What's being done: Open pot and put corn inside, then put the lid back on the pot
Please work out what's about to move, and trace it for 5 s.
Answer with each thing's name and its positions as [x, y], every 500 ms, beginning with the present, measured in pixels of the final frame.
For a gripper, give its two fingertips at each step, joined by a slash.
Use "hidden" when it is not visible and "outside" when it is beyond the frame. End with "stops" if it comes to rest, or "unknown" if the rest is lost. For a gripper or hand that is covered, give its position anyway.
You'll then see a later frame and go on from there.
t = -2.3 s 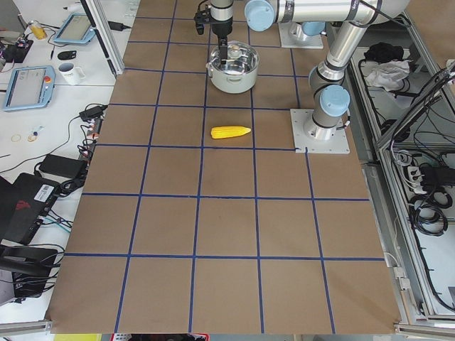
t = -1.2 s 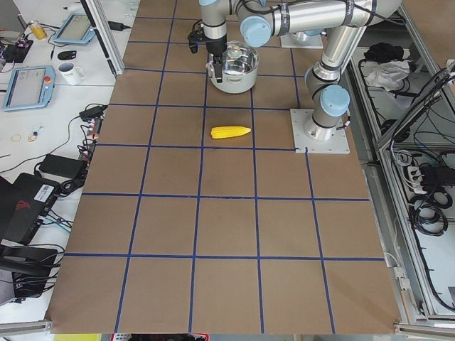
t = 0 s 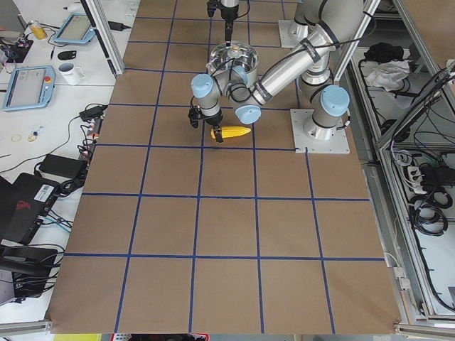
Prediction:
yellow corn cob: [230, 132] [230, 131] [230, 131] [232, 128] [237, 124] [242, 119] [239, 111] [238, 99] [238, 86] [238, 74] [239, 61]
glass pot lid: [234, 58] [234, 58] [234, 58] [234, 57] [234, 57] [234, 56] [233, 48] [230, 34] [226, 21] hidden hidden
left gripper: [220, 142]/[218, 132] [222, 141]/[220, 132] [224, 140]/[222, 131] [227, 138]/[225, 129] [231, 131]/[229, 123] [236, 125]/[234, 117] [232, 116]/[230, 109] [231, 102]/[230, 96] [231, 89]/[230, 83] [232, 77]/[231, 70] [233, 64]/[232, 58]
right gripper: [228, 46]/[228, 40] [230, 50]/[230, 43] [231, 54]/[231, 47] [232, 56]/[232, 49] [232, 55]/[232, 49] [232, 54]/[232, 50] [232, 44]/[232, 40] [228, 31]/[228, 26] [225, 17]/[225, 12] outside outside

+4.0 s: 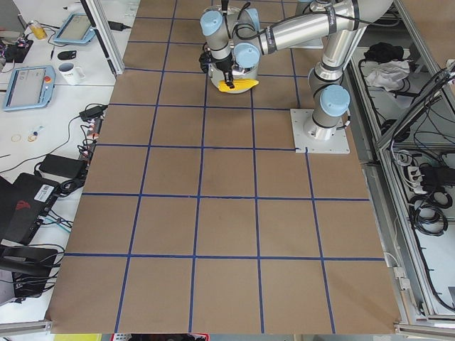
yellow corn cob: [237, 85] [238, 73] [239, 60] [239, 52] [235, 55] [234, 64] [233, 68] stops
glass pot lid: [226, 20] hidden hidden hidden hidden hidden hidden hidden [227, 1] [228, 5] [229, 9]
left gripper: [231, 88]/[230, 82] [232, 76]/[231, 69] [233, 63]/[232, 57] [232, 55]/[231, 49] [228, 57]/[227, 51] [223, 58]/[223, 51] [219, 57]/[219, 50] [216, 53]/[216, 46] [212, 49]/[213, 42] [210, 50]/[211, 43] [209, 52]/[210, 45]
right gripper: [225, 16]/[225, 11] outside outside outside outside outside outside outside outside outside [227, 5]/[227, 1]

